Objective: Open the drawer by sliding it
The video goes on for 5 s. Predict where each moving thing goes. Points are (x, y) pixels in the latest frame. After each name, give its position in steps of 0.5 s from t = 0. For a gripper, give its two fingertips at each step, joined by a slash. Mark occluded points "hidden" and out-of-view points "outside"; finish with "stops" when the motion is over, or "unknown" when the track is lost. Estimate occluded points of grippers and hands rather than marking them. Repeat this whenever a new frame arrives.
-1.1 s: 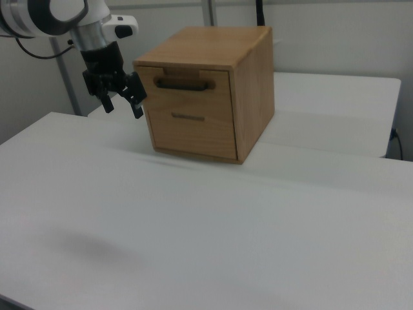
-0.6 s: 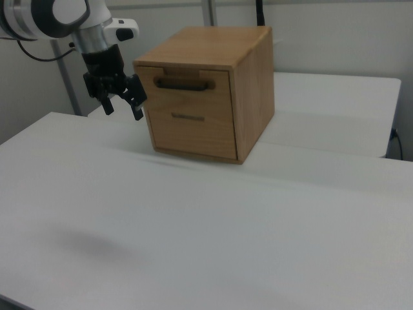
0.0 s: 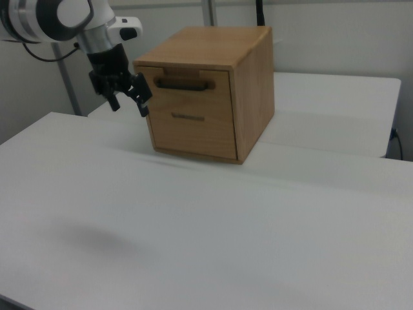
wooden drawer with black handle: (186, 90) (186, 90) (186, 90) (186, 90) (184, 93) (179, 99) (169, 111) (161, 120) stops
gripper: (146, 114)/(120, 109) (161, 99)/(156, 76) (182, 94)/(182, 74) (184, 95)/(184, 80) (185, 93)/(185, 88) (173, 103)/(173, 98) (147, 129)/(147, 124) (138, 138)/(138, 133) (127, 125)/(124, 108) (125, 107)/(105, 95) (148, 114)/(119, 112)

